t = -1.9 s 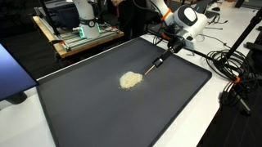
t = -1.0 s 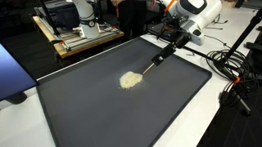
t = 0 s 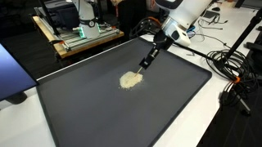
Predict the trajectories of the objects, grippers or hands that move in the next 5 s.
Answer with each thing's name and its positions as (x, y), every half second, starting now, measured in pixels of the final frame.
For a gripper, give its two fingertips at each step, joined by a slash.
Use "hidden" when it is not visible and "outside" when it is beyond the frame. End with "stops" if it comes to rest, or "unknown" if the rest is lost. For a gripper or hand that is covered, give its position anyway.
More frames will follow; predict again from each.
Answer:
thin wooden stick: (140, 70) (135, 67) (131, 66) (135, 69) (132, 73) (126, 78) (122, 82) (123, 82) (124, 80) (122, 74) (120, 69)
gripper: (143, 67)/(143, 66) (137, 63)/(138, 62) (132, 63)/(134, 62) (136, 65)/(137, 64) (130, 70)/(132, 68) (122, 75)/(124, 73) (117, 81)/(118, 78) (117, 81)/(117, 79) (117, 79)/(118, 76) (117, 73)/(117, 71) (115, 66)/(115, 64)

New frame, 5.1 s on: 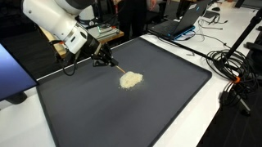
thin wooden stick: (119, 68) (119, 65) (122, 60) (123, 55) (118, 49) (122, 38) (133, 40) (140, 51) (140, 57) (135, 58) (125, 53)
gripper: (114, 66)/(114, 64) (113, 61)/(115, 59) (117, 55)/(119, 54) (121, 50)/(123, 49) (117, 42)/(119, 41) (121, 30)/(123, 29) (134, 34)/(135, 33) (141, 45)/(142, 45) (142, 54)/(143, 53) (136, 54)/(138, 53) (124, 49)/(125, 48)

